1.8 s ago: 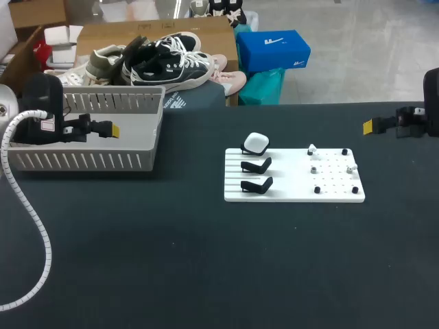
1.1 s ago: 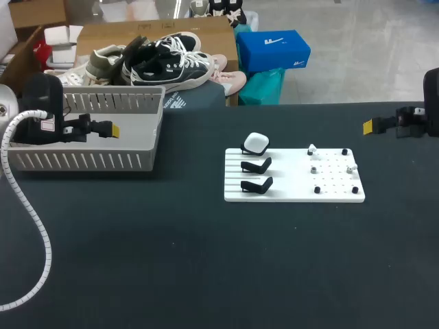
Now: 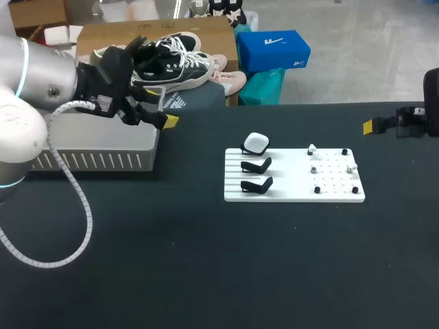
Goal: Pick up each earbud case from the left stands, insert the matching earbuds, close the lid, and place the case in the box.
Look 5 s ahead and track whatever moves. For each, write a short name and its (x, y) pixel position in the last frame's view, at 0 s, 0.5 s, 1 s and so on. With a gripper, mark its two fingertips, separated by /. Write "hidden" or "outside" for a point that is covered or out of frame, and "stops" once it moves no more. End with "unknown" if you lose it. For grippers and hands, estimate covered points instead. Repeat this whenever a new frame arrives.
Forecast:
robot's left gripper: (156, 100)/(174, 121) (195, 108)/(199, 135) (225, 120)/(227, 145) (235, 130)/(237, 144) (242, 131)/(242, 148) (246, 133)/(247, 148) (249, 136)/(250, 148) (250, 137)/(250, 148) (251, 137)/(252, 148) (252, 138)/(252, 149) (252, 138)/(252, 145)

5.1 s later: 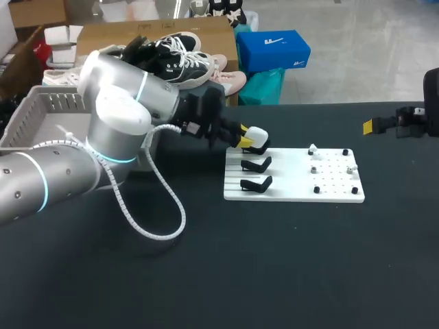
white earbud case: (255, 137) (248, 120) (246, 125) (254, 135) (257, 139) (257, 141) (276, 145) (279, 145) (279, 147) stops
robot's left gripper: (250, 136)/(251, 143) (243, 120)/(243, 126) (241, 124)/(240, 131) (251, 140)/(251, 148) (251, 139)/(252, 148) (252, 141)/(253, 150) (271, 145)/(272, 154) (274, 144)/(274, 152) (274, 146)/(274, 154) stops
robot's right gripper: (366, 130)/(397, 132) (366, 130)/(397, 132) (366, 130)/(397, 132) (366, 130)/(397, 132) (366, 130)/(397, 132) (366, 130)/(397, 132) (353, 144)/(384, 141) (325, 157)/(354, 149) (297, 161)/(327, 154) (289, 160)/(320, 154) (284, 160)/(315, 155)

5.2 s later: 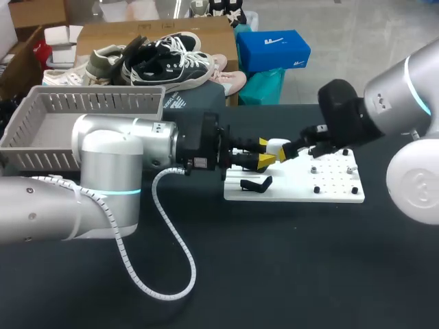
robot's right gripper: (282, 158)/(313, 154) (281, 156)/(312, 152) (283, 155)/(314, 151) (282, 153)/(313, 149) (282, 138)/(314, 132) (317, 137)/(352, 127) (346, 164)/(385, 146) (344, 170)/(376, 155) (346, 171)/(365, 163) (349, 172)/(364, 165) (350, 172)/(362, 167)

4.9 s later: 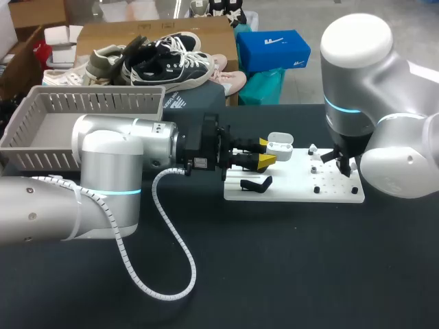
white earbud: (353, 167) (353, 167) (353, 167) (353, 163) (351, 148) (325, 139) (293, 139) hidden hidden hidden hidden
robot's right gripper: (350, 172)/(362, 167) (350, 171)/(361, 167) (352, 171)/(358, 168) (352, 168)/(358, 166) (350, 152)/(356, 150) (324, 142)/(331, 138) (301, 146)/(308, 143) (294, 146)/(301, 143) (299, 139)/(307, 137) (299, 145)/(307, 144) (296, 137)/(303, 137)

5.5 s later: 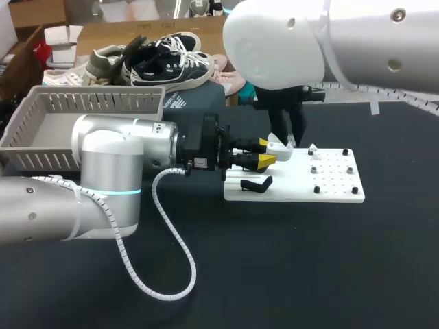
robot's right gripper: (290, 143)/(298, 143) (285, 142)/(292, 142) (287, 144)/(294, 143) (285, 144)/(293, 144) (286, 145)/(293, 145) (285, 144)/(293, 145) (287, 145)/(294, 145) (280, 145)/(297, 146) (280, 127)/(303, 130) (307, 121)/(340, 128) (321, 118)/(349, 128)

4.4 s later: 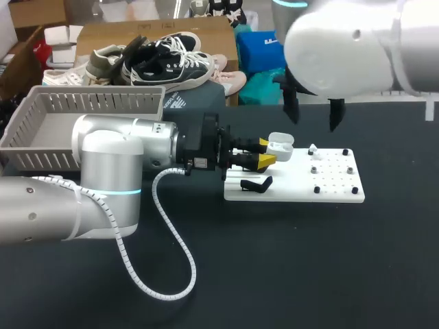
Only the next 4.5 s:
robot's right gripper: (300, 122)/(333, 128) (321, 117)/(349, 126) (322, 132)/(342, 140) (315, 143)/(332, 150) (308, 144)/(325, 151) (306, 145)/(321, 151) (307, 148)/(320, 154) (309, 149)/(320, 154) stops

